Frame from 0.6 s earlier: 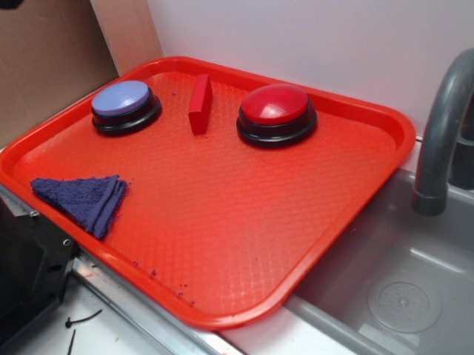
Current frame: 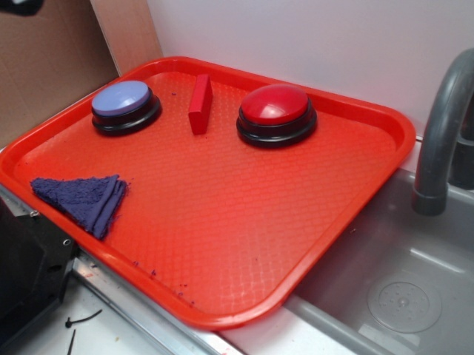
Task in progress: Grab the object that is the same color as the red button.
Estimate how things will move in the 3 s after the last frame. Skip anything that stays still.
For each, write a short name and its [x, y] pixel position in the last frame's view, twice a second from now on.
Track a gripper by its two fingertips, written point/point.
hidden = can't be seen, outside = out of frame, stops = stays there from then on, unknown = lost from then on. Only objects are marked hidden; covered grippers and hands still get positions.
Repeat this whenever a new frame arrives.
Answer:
robot's right gripper: outside/[37, 9] [47, 21]/[107, 19] [98, 55]/[154, 37] [160, 89]/[207, 68] [189, 108]/[235, 89] [199, 115]/[235, 101] [196, 102]/[222, 98]

